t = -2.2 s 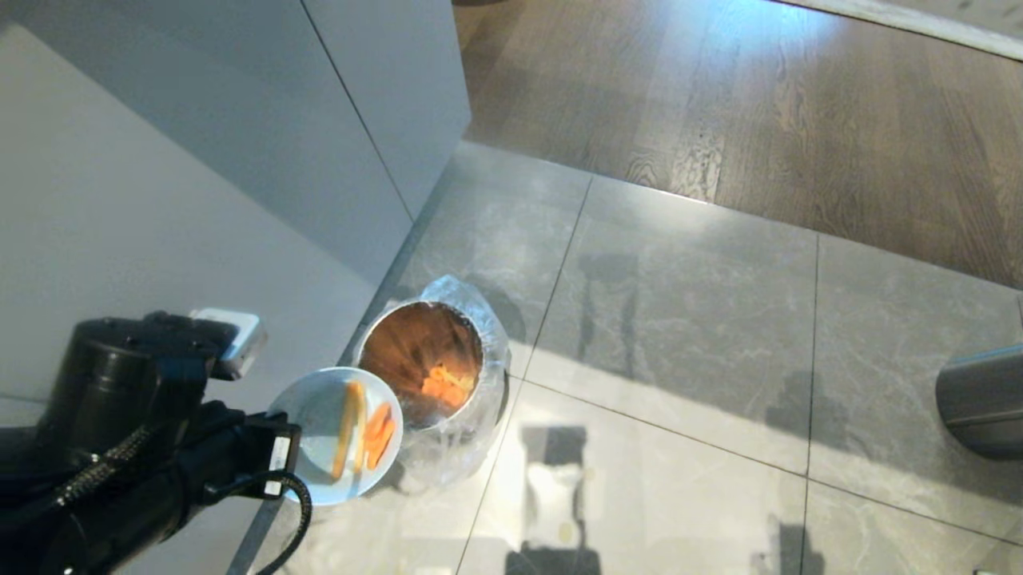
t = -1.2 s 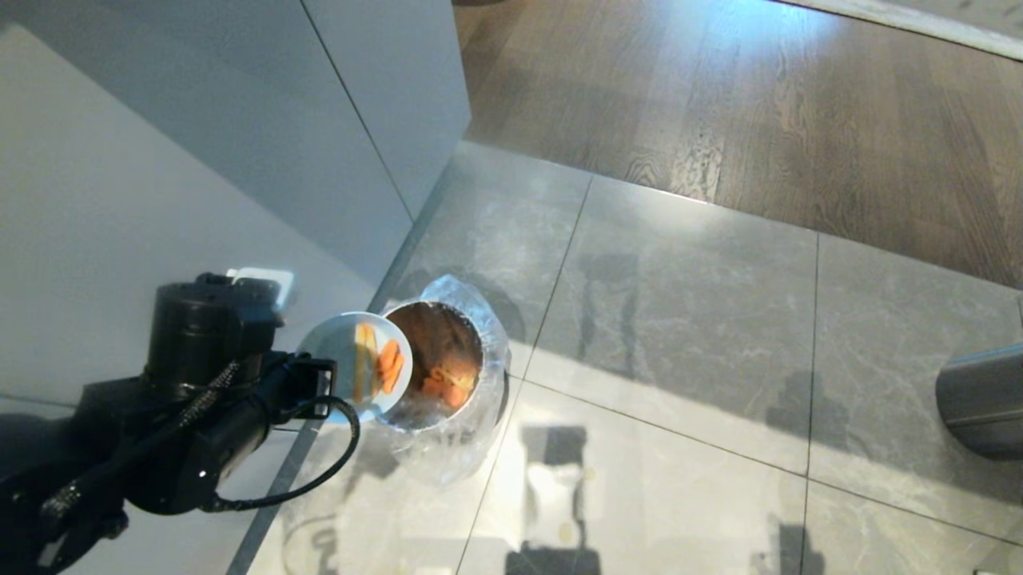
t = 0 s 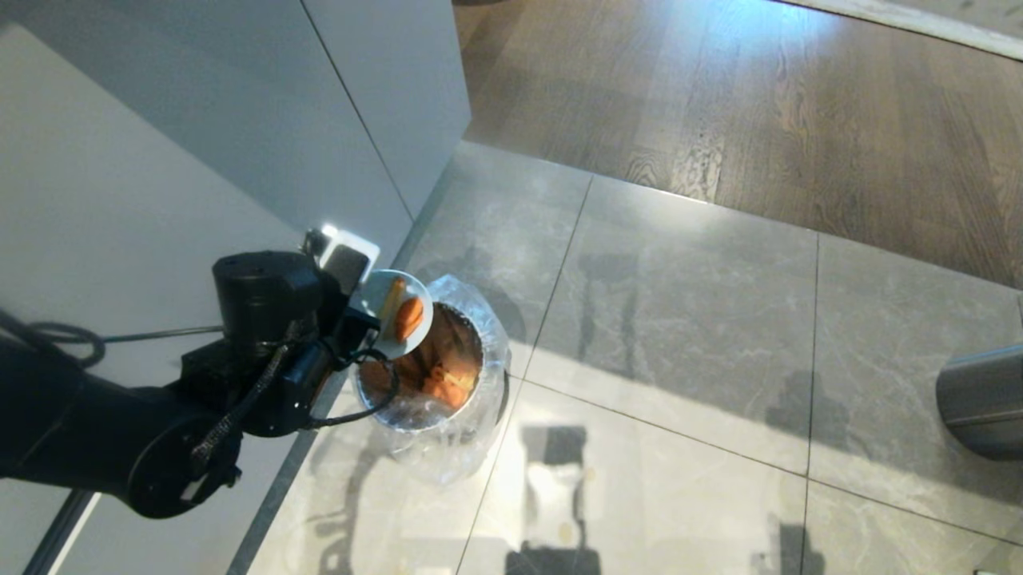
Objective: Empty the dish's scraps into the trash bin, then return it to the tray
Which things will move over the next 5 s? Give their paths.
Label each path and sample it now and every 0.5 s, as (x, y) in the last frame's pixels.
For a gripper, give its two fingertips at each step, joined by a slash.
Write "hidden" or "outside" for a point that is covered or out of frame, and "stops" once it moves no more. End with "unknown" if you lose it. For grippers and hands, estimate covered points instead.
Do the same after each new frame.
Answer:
light blue bowl: (385, 315) (392, 319) (399, 330) (393, 307) (390, 280) (391, 275) (393, 272) (395, 291) (397, 298) (405, 308) (400, 297)
orange carrot slices: (409, 318) (412, 322) (413, 335) (409, 326) hidden hidden hidden hidden (422, 301) (431, 313) (428, 304)
robot's left gripper: (346, 296)/(348, 297) (347, 291)/(349, 292) (365, 298)/(367, 300) (370, 281)/(371, 283) (367, 239)/(369, 242) (347, 222)/(349, 225) (370, 243)/(372, 246) (375, 241)/(377, 243) (383, 269)/(384, 271) (394, 292)/(395, 294) (385, 283)/(386, 285)

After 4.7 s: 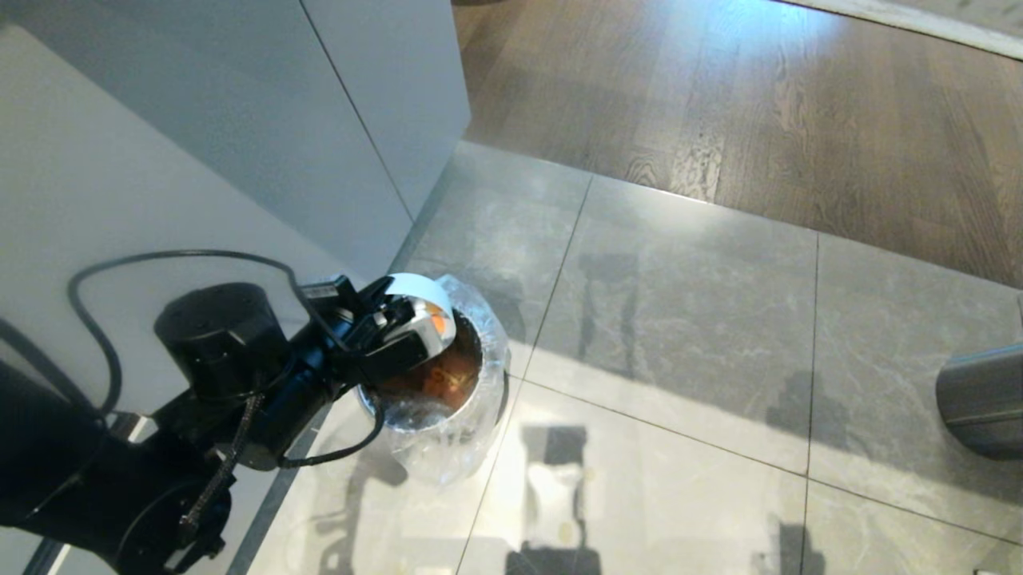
light blue bowl: (408, 316) (397, 287) (374, 243) (351, 216) (336, 202) (324, 189) (312, 176) (293, 157) (290, 155) (291, 157) (289, 149)
orange carrot slices: (435, 321) (425, 296) (401, 256) (380, 233) (369, 221) (361, 210) (353, 200) (340, 186) stops
long yellow-orange peel strips: hidden hidden (368, 230) (353, 220) (342, 208) (335, 198) (328, 187) (316, 175) (390, 289) (452, 383) (452, 383)
robot's left gripper: (395, 284)/(396, 286) (385, 287)/(386, 289) (345, 192)/(347, 195) (319, 185)/(321, 188) (294, 146)/(298, 149) (281, 121)/(285, 124) (263, 135)/(267, 138) (233, 109)/(238, 113) (234, 114)/(239, 118) (233, 112)/(238, 116) (233, 104)/(238, 108)

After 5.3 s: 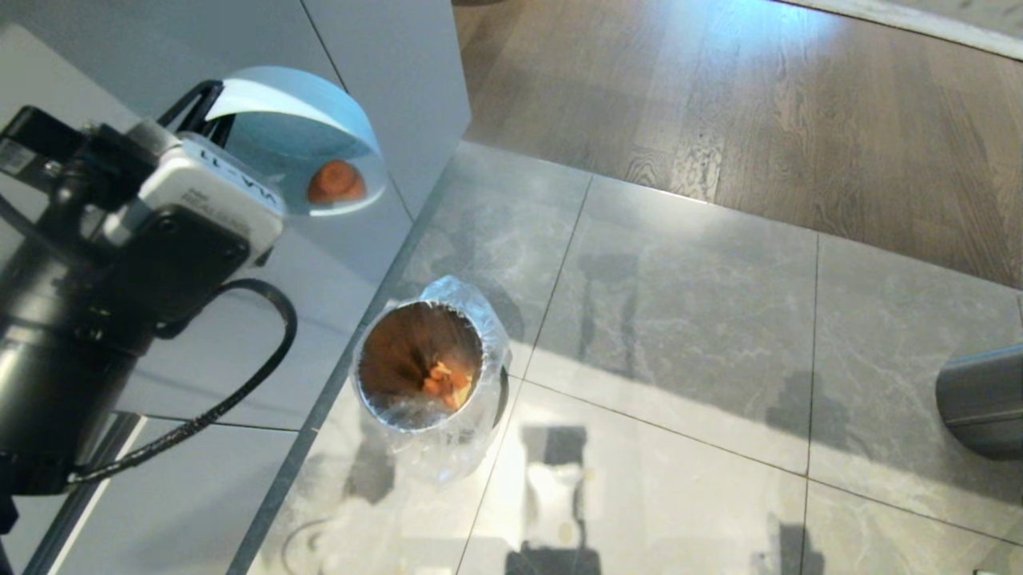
light blue bowl: (289, 142) (253, 129) (235, 115) (235, 129) (253, 201) (272, 273) (296, 386) (253, 473) (191, 533) (167, 569) (169, 573)
orange carrot slices: (337, 182) (307, 180) (294, 184) (310, 213) (366, 285) (423, 358) (441, 382) stops
robot's left gripper: (234, 96)/(239, 100) (180, 60)/(186, 65) (154, 79)/(161, 84) (162, 58)/(169, 63) (176, 71)/(183, 76) (198, 219)/(203, 222) (272, 358)/(276, 361) (199, 432)/(203, 434) (138, 515)/(142, 516) outside outside

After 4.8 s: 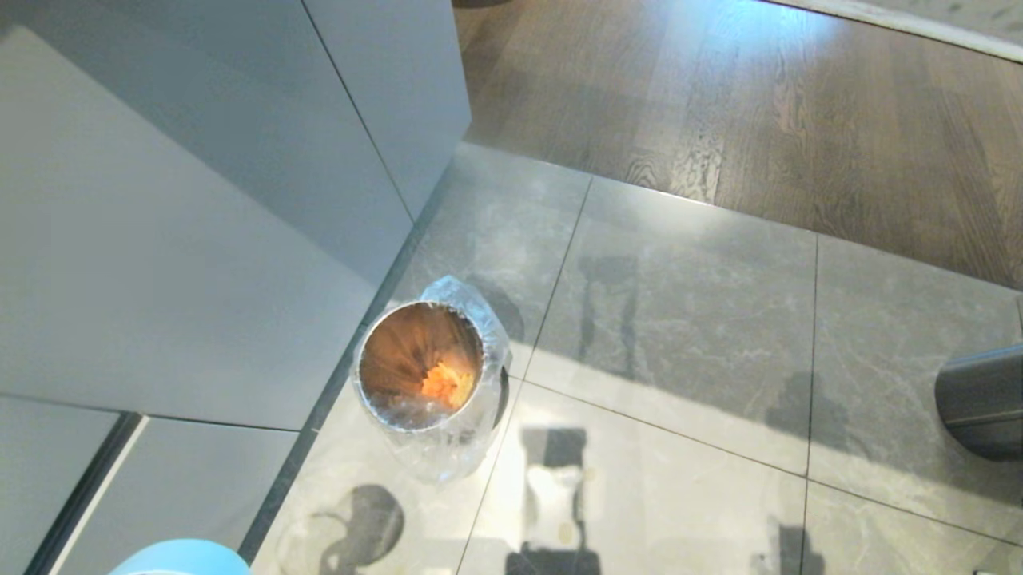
light blue bowl: (173, 573) (165, 573) (169, 573) (158, 573) (147, 573) stops
orange carrot slices: (441, 382) (441, 382) (441, 382) (441, 382) (441, 382) (441, 382) (441, 382) (441, 382) (441, 382) (442, 389) (445, 406)
long yellow-orange peel strips: (452, 383) (452, 383) (452, 383) (452, 383) (452, 383) (452, 383) (452, 383) (452, 383) (452, 383) (454, 391) (455, 407)

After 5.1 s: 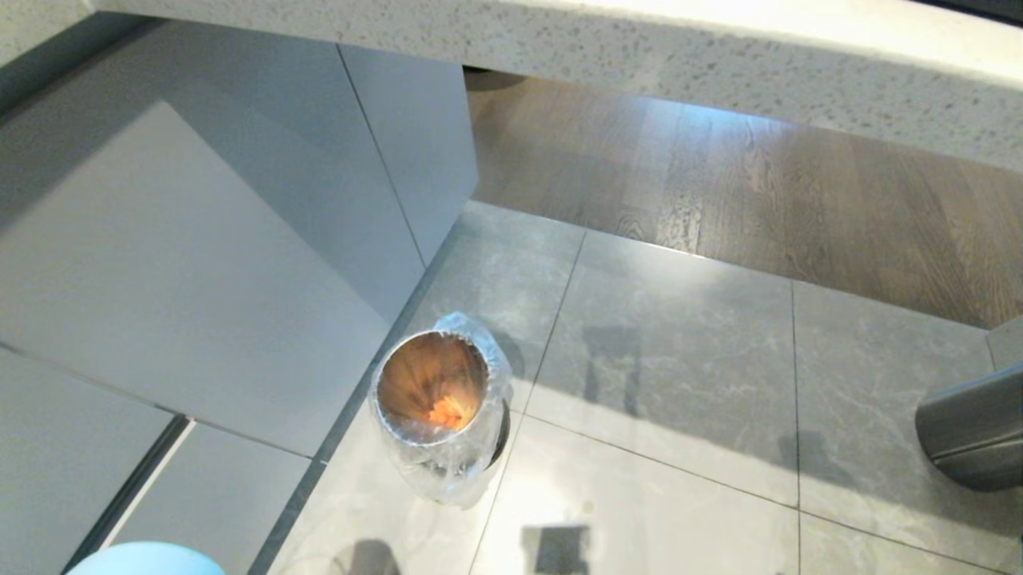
orange carrot slices: (446, 410) (449, 429) (451, 450) (452, 468) (453, 469) (454, 471) hidden hidden hidden hidden hidden
long yellow-orange peel strips: (456, 412) (459, 431) (459, 450) (460, 468) (461, 468) (462, 469) hidden hidden hidden hidden hidden

